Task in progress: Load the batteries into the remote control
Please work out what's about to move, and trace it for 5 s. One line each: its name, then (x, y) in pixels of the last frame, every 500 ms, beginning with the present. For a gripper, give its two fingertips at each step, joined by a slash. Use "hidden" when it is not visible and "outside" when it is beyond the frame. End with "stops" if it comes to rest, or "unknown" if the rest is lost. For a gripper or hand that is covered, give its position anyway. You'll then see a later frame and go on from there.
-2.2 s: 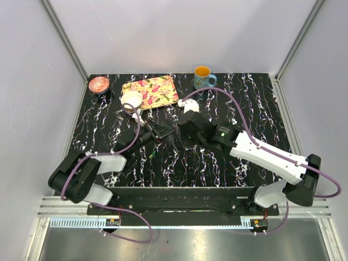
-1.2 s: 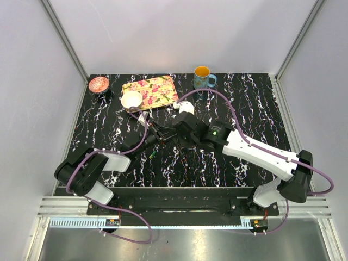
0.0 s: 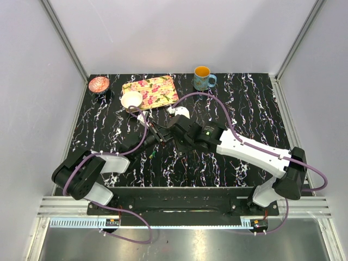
robot's left gripper: (181, 131)/(181, 131) (180, 132)/(180, 131) (179, 130)/(179, 129) (179, 129)/(179, 128) (179, 128)/(179, 127) (179, 128)/(179, 127) (177, 125)/(177, 125) stops
robot's right gripper: (179, 146)/(179, 146) (178, 147)/(179, 147) (177, 145)/(178, 145) (174, 146)/(180, 144) (171, 144)/(181, 141) (181, 137)/(198, 135) (174, 141)/(188, 148) (175, 139)/(186, 148) (176, 136)/(184, 144) stops

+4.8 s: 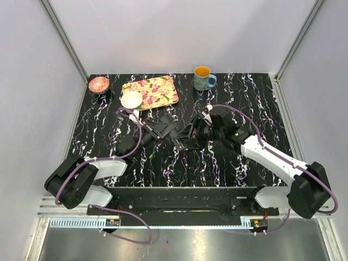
black remote control: (172, 133) (173, 134) (173, 134) (173, 134) (170, 132) (161, 144) (158, 150) stops
robot's left gripper: (176, 124)/(176, 123) (176, 124)/(176, 123) (177, 125)/(177, 125) (177, 125)/(177, 124) (175, 123)/(175, 122) (164, 136)/(164, 136) (163, 141)/(163, 141) stops
robot's right gripper: (176, 139)/(182, 145) (175, 140)/(181, 146) (176, 142)/(181, 147) (175, 142)/(181, 148) (178, 129)/(188, 135) (202, 134)/(213, 134) (197, 125)/(206, 124) (199, 125)/(204, 124) (195, 124)/(207, 122) (188, 126)/(202, 124) (185, 135)/(198, 131)

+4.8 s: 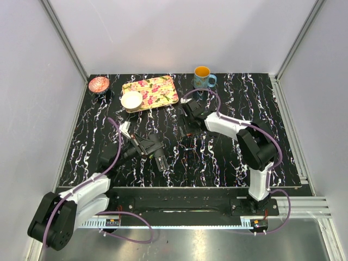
orange battery: (191, 133) hidden hidden hidden (202, 136) (202, 136) (203, 137) (203, 138) (203, 138) hidden hidden
robot's right gripper: (184, 134)/(197, 130) (186, 135)/(198, 131) (189, 135)/(195, 132) (189, 134)/(195, 134) (200, 132)/(204, 136) (202, 135)/(206, 140) (200, 135)/(206, 141) (199, 132)/(208, 139) (200, 134)/(211, 132) (200, 140)/(206, 138) (202, 141)/(207, 138)

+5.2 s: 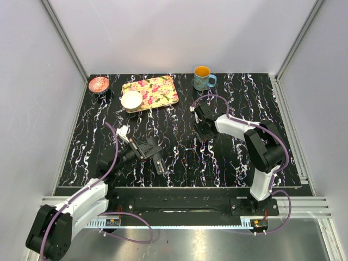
robot's right gripper: (201, 140)/(207, 138) (202, 141)/(207, 138) (203, 140)/(209, 138) (206, 124)/(212, 122) (210, 125)/(210, 125) (202, 139)/(209, 136) (202, 146)/(209, 142) (202, 143)/(208, 141) (205, 141)/(208, 139) stops

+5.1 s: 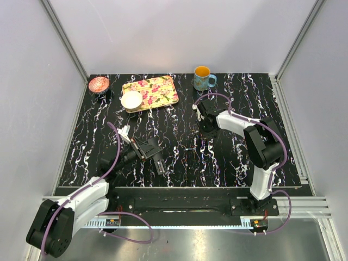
black remote control: (157, 156) (158, 150) (167, 149) (169, 145) stops
orange battery: (202, 136) (198, 134) (186, 148) (177, 155) (175, 154) (175, 154) (175, 153) (176, 154) stops
robot's left gripper: (161, 148)/(162, 147) (161, 142)/(161, 141) (172, 142)/(172, 141) (173, 137)/(173, 136) (172, 135)/(172, 134) (172, 135)/(172, 134) (172, 136)/(172, 135) stops
robot's right gripper: (205, 139)/(205, 139) (202, 140)/(202, 140) (189, 153)/(189, 153) (181, 161)/(181, 161) (180, 161)/(180, 161) (180, 159)/(180, 159) (179, 157)/(179, 157) (179, 156)/(181, 155) (178, 156)/(183, 153) (176, 153)/(184, 150) (181, 148)/(195, 142)

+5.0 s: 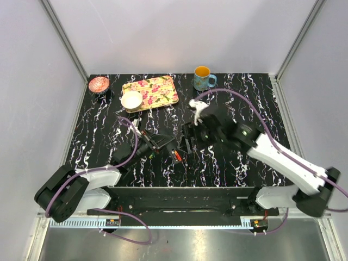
orange battery: (177, 156) (177, 153) (176, 151) (176, 151) (176, 151) (175, 151) (174, 150) (175, 149) (175, 151) (176, 153) (176, 155)
robot's right gripper: (180, 147)/(193, 142) (180, 153)/(190, 145) (179, 155)/(186, 146) (179, 157)/(185, 147) (178, 156)/(185, 147) (177, 156)/(182, 148) (175, 157)/(178, 151) (176, 154)/(179, 151) (175, 152)/(176, 150) (174, 149)/(176, 147) (174, 145)/(181, 142)

